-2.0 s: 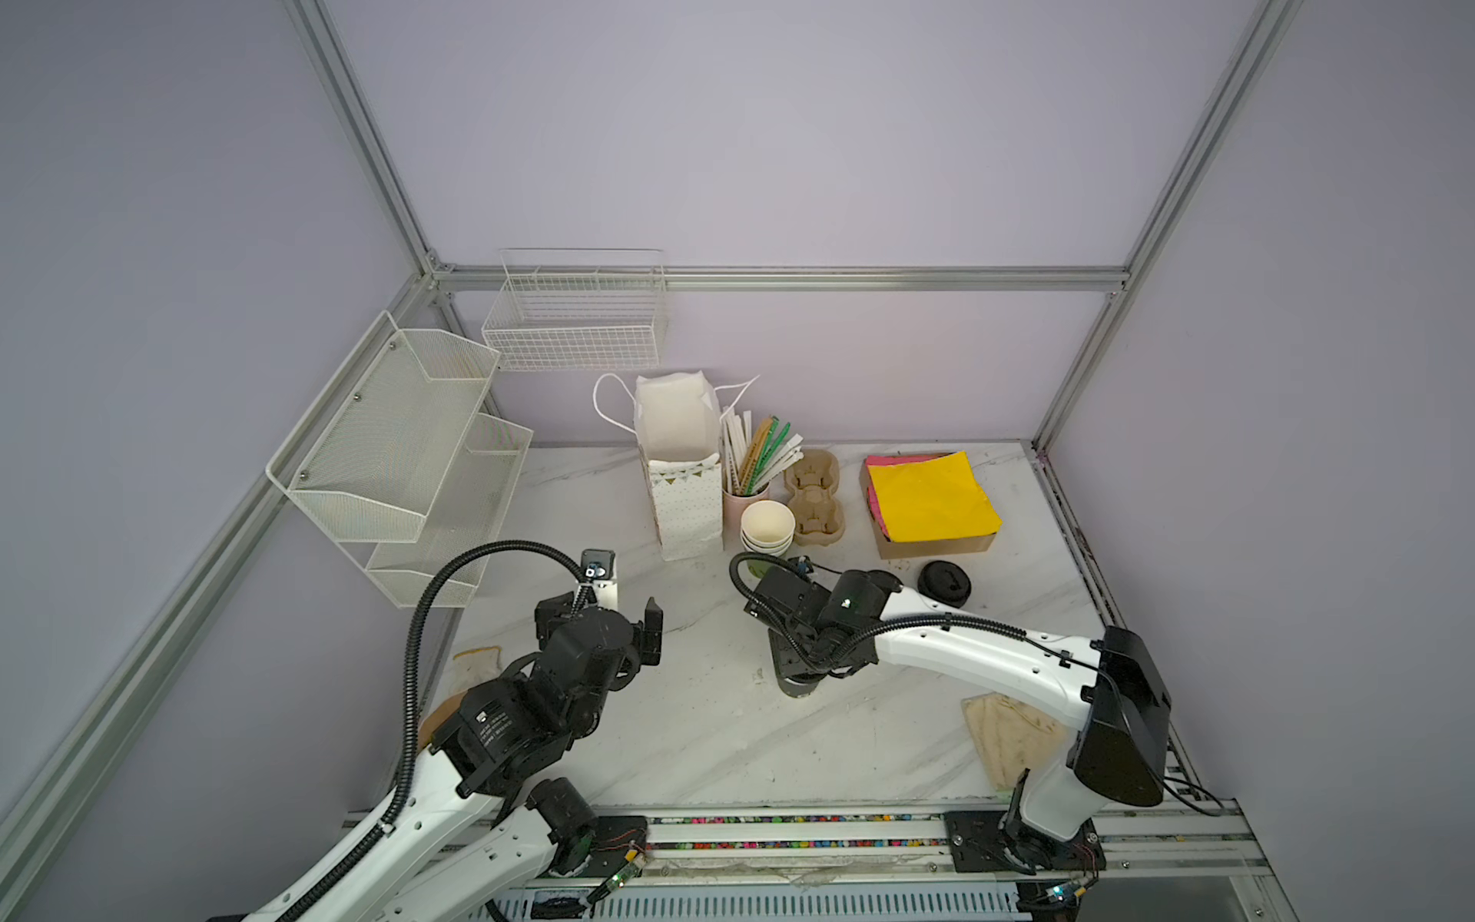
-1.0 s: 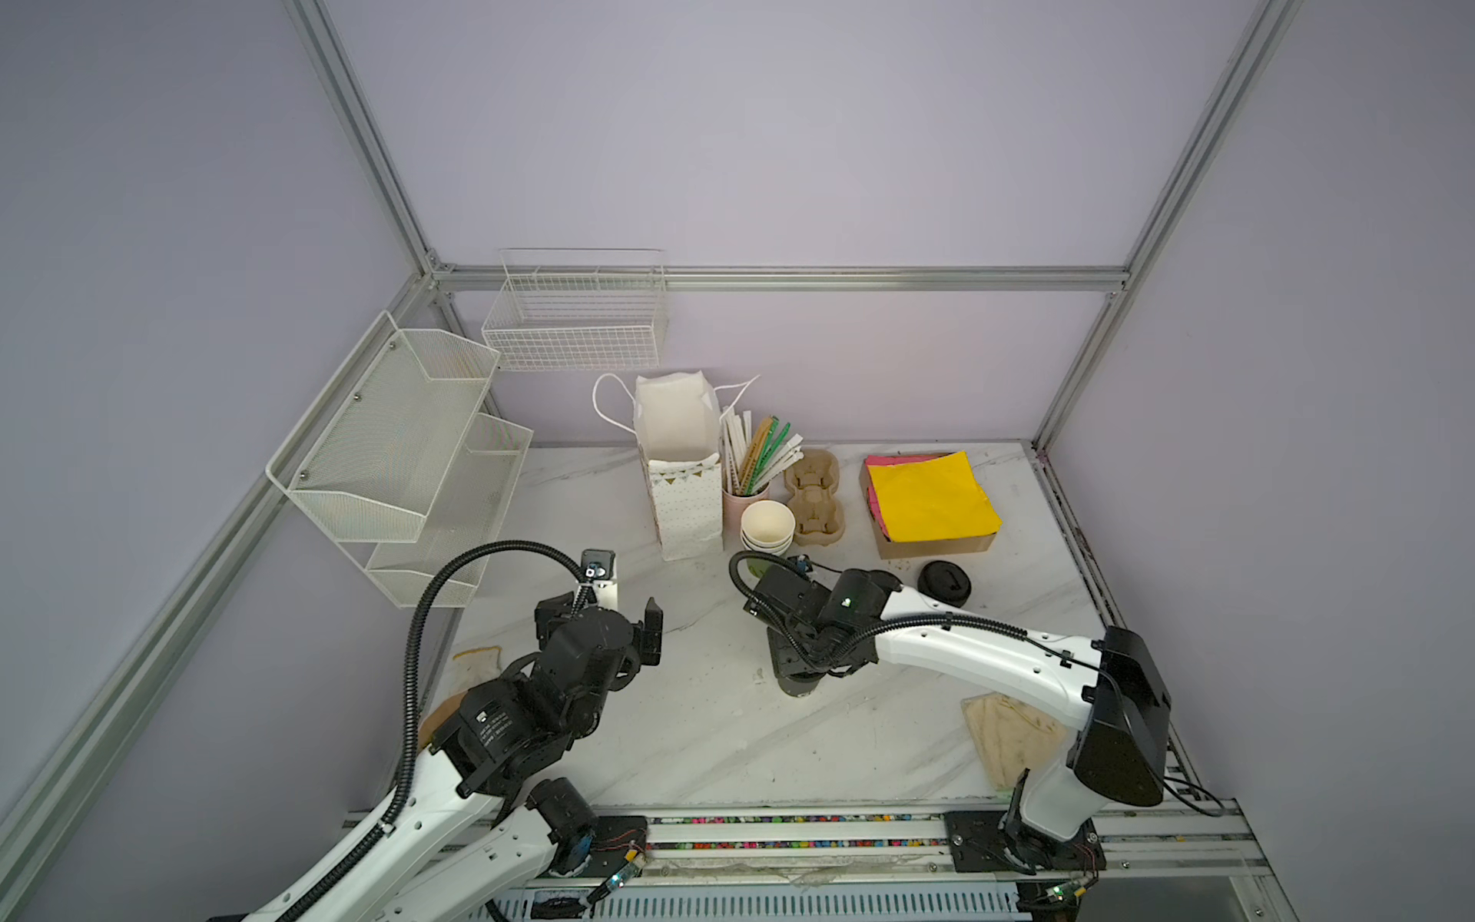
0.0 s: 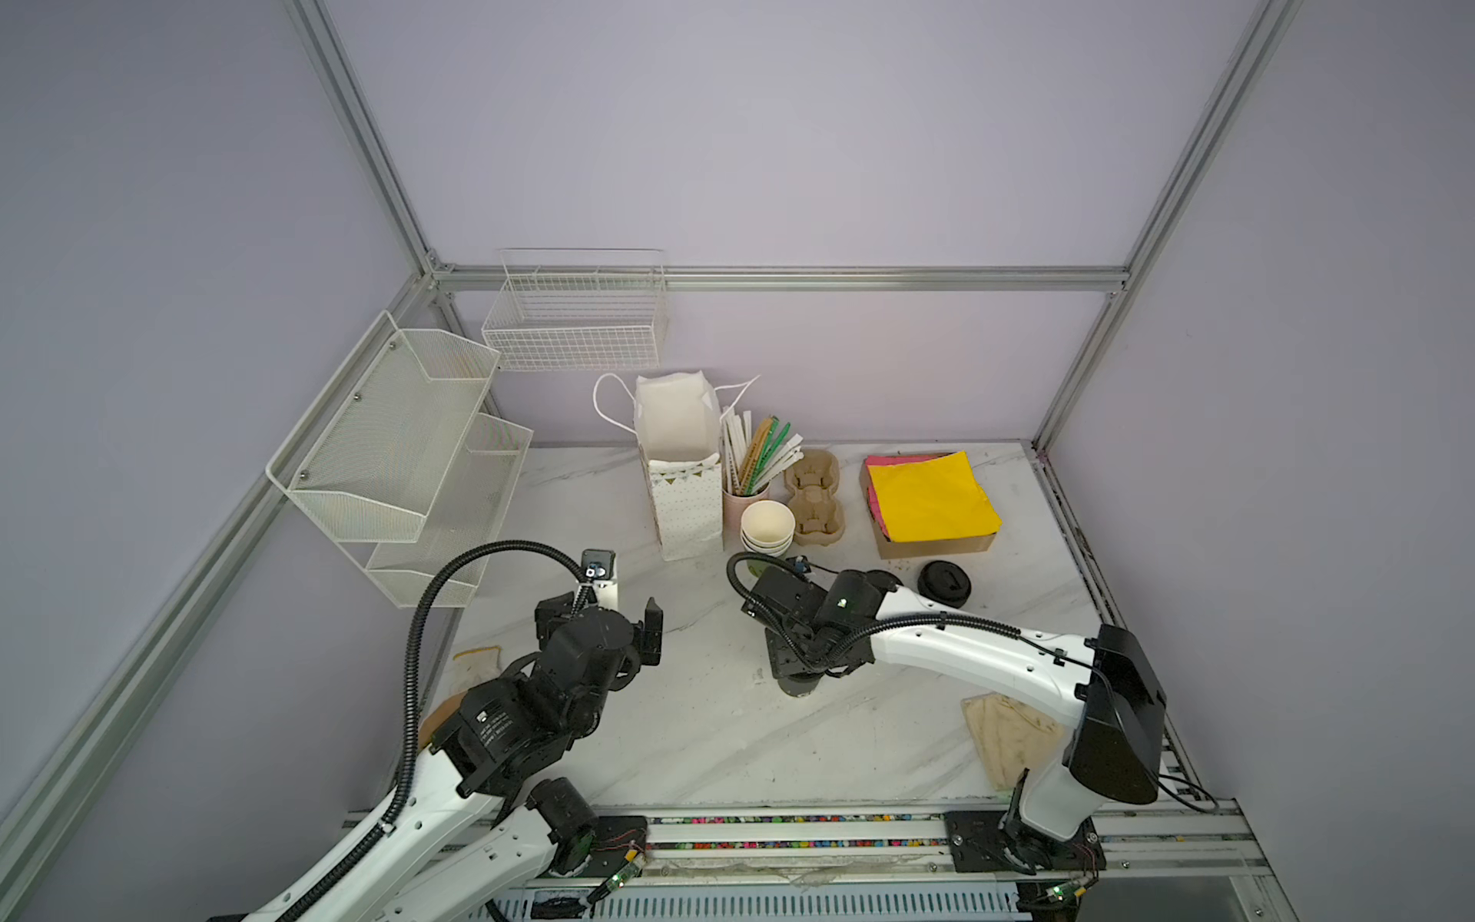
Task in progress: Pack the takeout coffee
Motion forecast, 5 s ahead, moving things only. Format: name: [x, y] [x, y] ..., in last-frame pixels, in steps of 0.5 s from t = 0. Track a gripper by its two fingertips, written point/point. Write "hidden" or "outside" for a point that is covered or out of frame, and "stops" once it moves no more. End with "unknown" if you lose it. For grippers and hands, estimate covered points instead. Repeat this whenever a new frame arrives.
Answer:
black lidded coffee cup: [795, 662] [795, 662] [815, 646] [834, 631] [862, 615] [896, 608] [901, 587] [904, 582] [906, 587] [896, 588] [882, 586]
robot's right gripper: [780, 655]/[824, 647] [779, 658]/[824, 650] [781, 659]/[825, 651] [785, 651]/[828, 643] [847, 604]/[891, 606] [882, 596]/[926, 600] [890, 574]/[931, 580] [892, 572]/[933, 580] [894, 578]/[938, 587] [892, 565]/[946, 575] [891, 558]/[947, 569]

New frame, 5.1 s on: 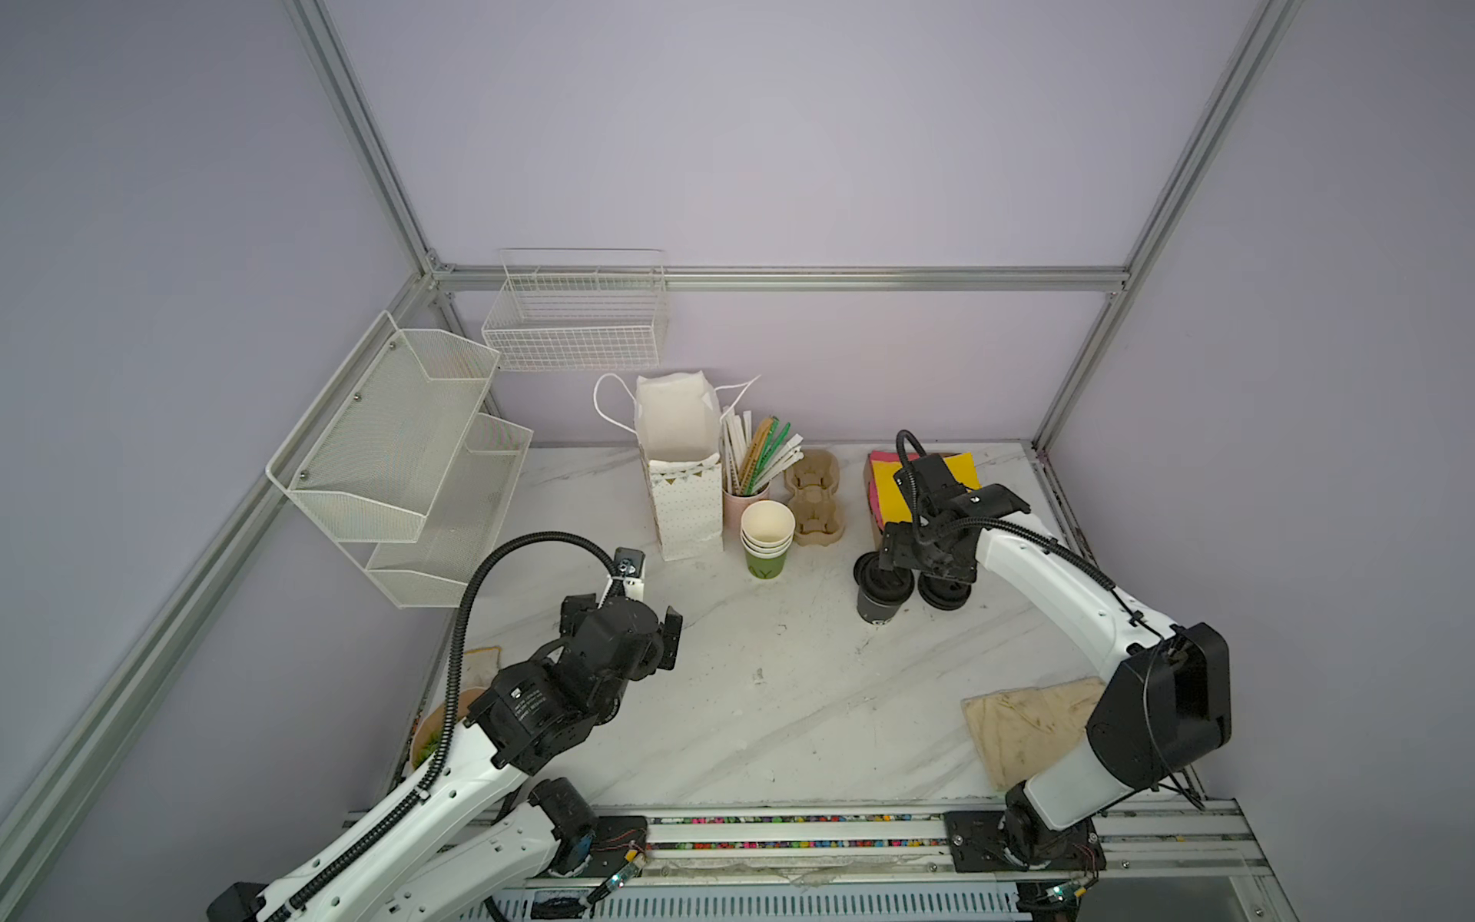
robot's right gripper: [891, 556]/[947, 567] [857, 499]/[905, 510] [841, 491]/[873, 499] [830, 506]/[853, 511] [830, 506]/[848, 510] [831, 508]/[845, 512] [830, 513]/[843, 516] [834, 514]/[840, 515] [836, 513]/[837, 514] [836, 512]/[837, 513] [843, 501]/[844, 502]

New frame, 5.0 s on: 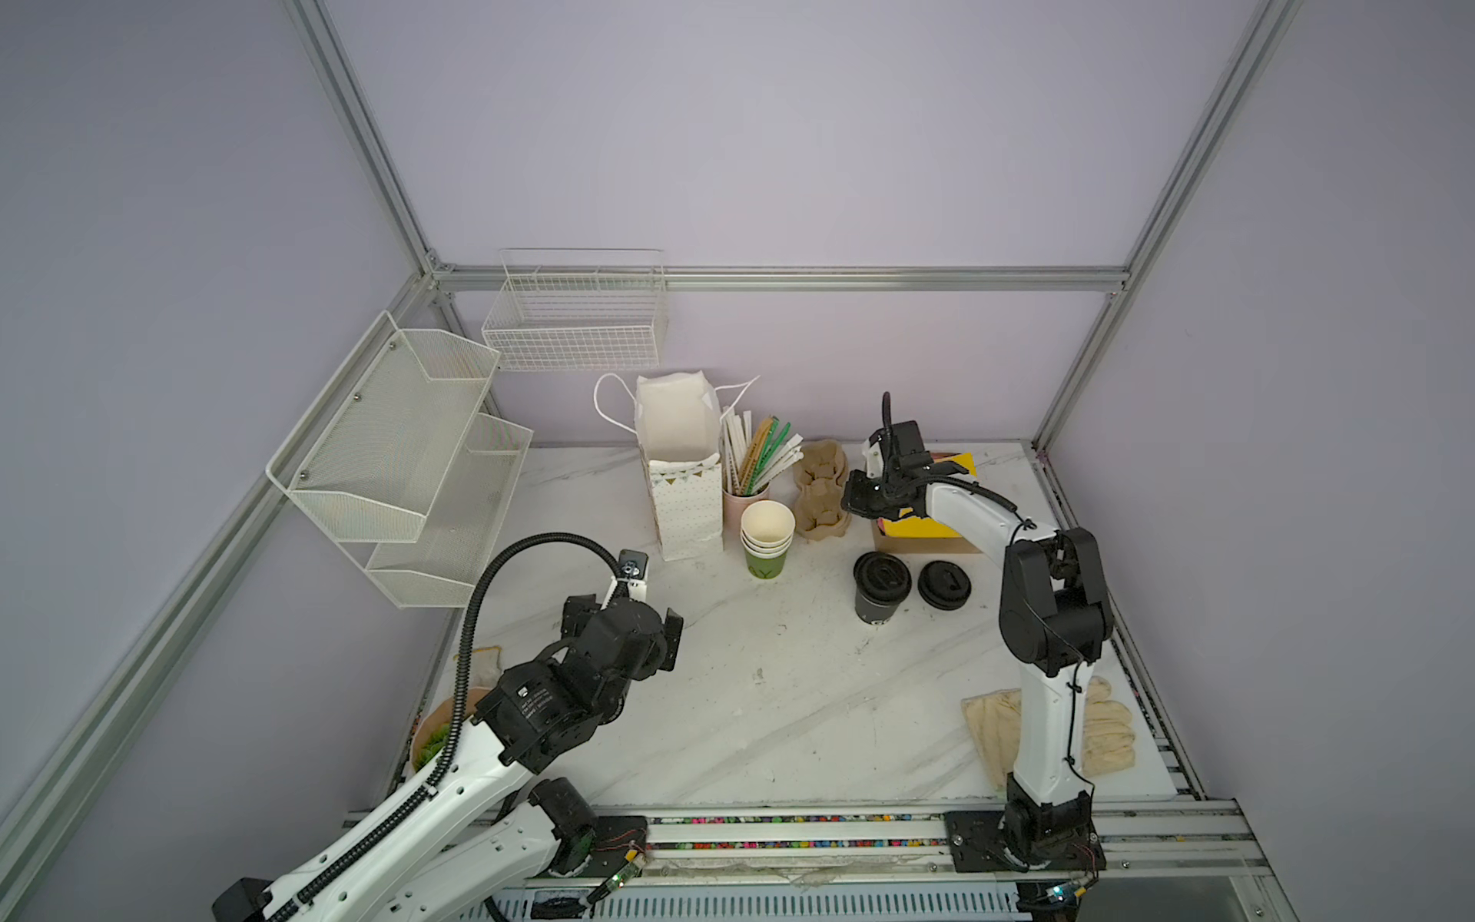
brown pulp cup carrier: [823, 489] [823, 493] [826, 484] [851, 435] [837, 481] [834, 575] [852, 641] [876, 679] [890, 691] stops
robot's right gripper: [843, 501]/[844, 502] [847, 510]/[849, 510] [852, 500]/[854, 501] [878, 455]/[879, 456] [886, 510]/[887, 510] [867, 612]/[868, 612] [887, 675]/[889, 676] [910, 720]/[912, 721] [924, 723]/[926, 724] [921, 713]/[932, 719] [916, 622]/[961, 644]

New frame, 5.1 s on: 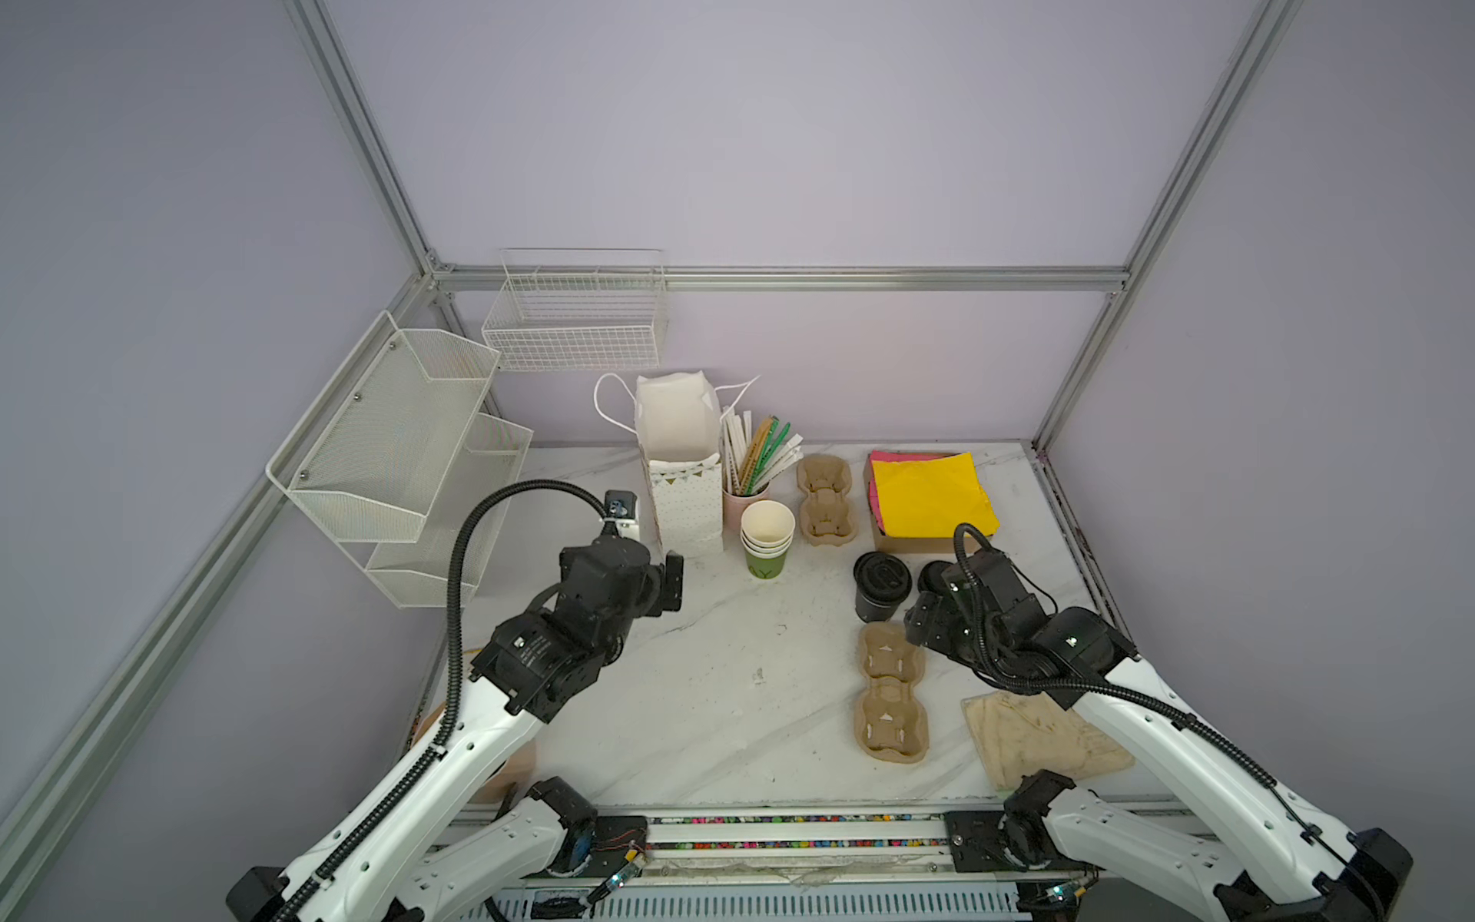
white paper bag: [682, 463] [682, 463] [682, 463] [682, 463] [682, 463] [671, 461] [668, 479] [695, 528] [723, 578] [734, 592] [742, 596]
robot's left gripper: [599, 550]/[671, 556] [585, 431]/[652, 419] [622, 445]/[670, 439] [637, 445]/[663, 442] [642, 442]/[653, 441] [638, 442]/[640, 442] [580, 432]/[581, 431] [591, 525]/[593, 525] [644, 572]/[645, 572] [668, 586]/[669, 586] [689, 595]/[690, 595]
robot's right gripper: [907, 618]/[958, 640] [899, 609]/[954, 630] [907, 608]/[962, 628] [908, 609]/[963, 628] [907, 609]/[962, 628] [903, 612]/[958, 630] [900, 612]/[954, 630] [900, 613]/[954, 632] [895, 650]/[953, 671] [872, 672]/[931, 689] [868, 681]/[929, 697]

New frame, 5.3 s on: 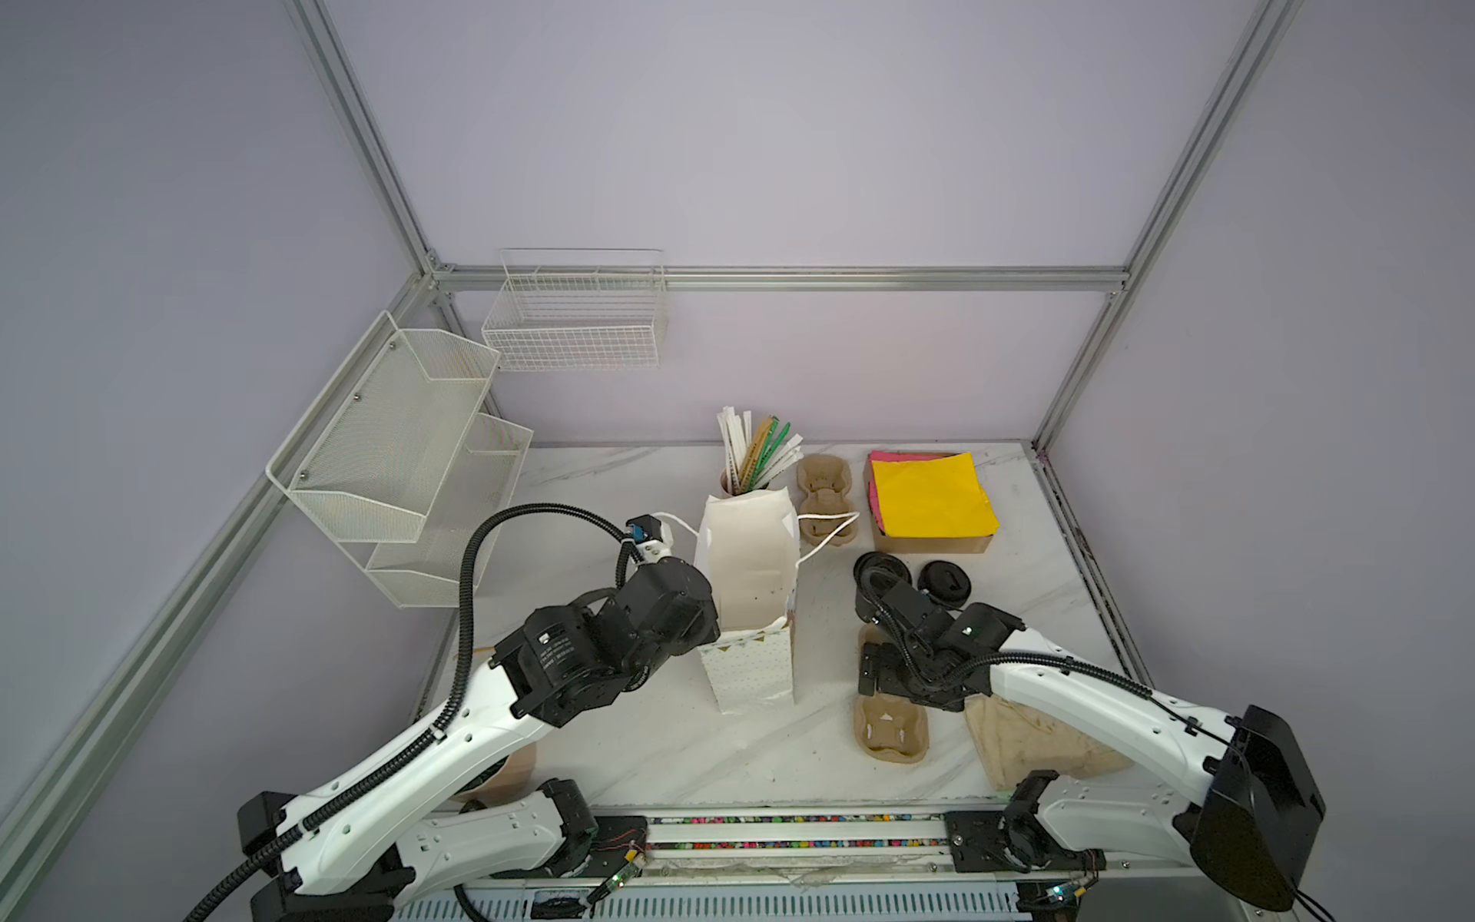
robot's left gripper: [698, 596]/[699, 596] [712, 599]/[714, 598] [719, 598]/[720, 597] stops

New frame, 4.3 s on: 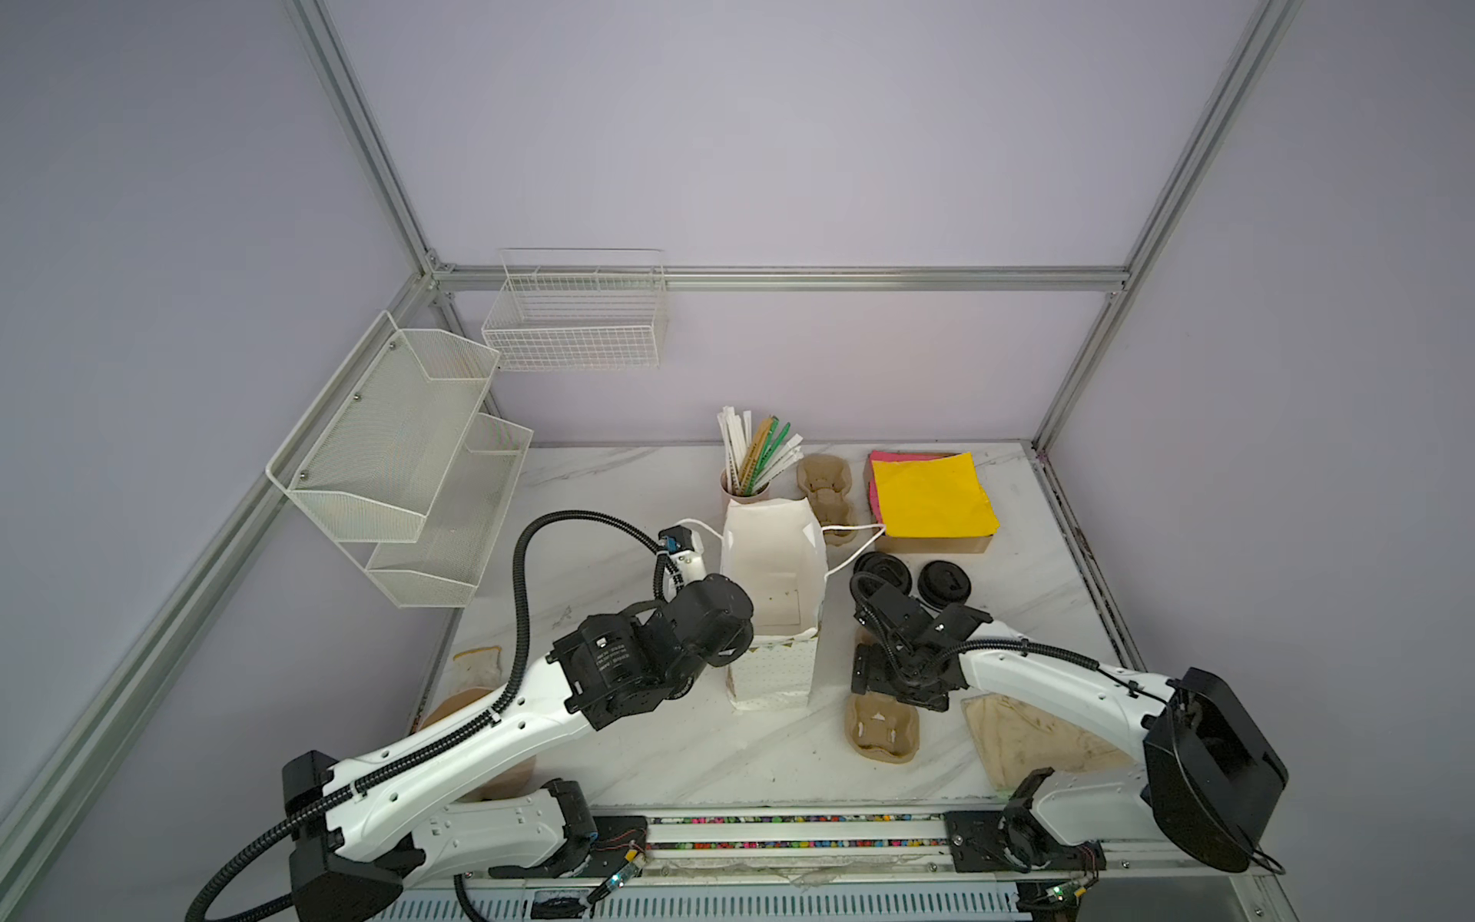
brown pulp cup carrier: [883, 694] [887, 689] [899, 683] [916, 669] [933, 642] [946, 603] [951, 564] [914, 537] [844, 536] [802, 543] [805, 563]
white paper bag: [772, 602] [772, 602] [781, 602] [796, 602] stops
robot's left gripper: [726, 598]/[728, 598] [727, 597]/[729, 597] [736, 597]/[737, 596] [753, 597]/[755, 597] [755, 595]/[757, 594] [757, 590]/[779, 584] [737, 580]/[790, 566] [684, 545]/[750, 539] [570, 541]/[653, 546] [568, 569]/[650, 578] [569, 574]/[650, 583]
robot's right gripper: [859, 682]/[914, 695] [863, 682]/[910, 693] [872, 674]/[919, 685] [890, 658]/[939, 671] [902, 635]/[953, 646] [917, 594]/[970, 603] [919, 556]/[972, 564] [881, 528]/[932, 537] [799, 536]/[848, 542] [771, 536]/[822, 541] [777, 559]/[828, 561]

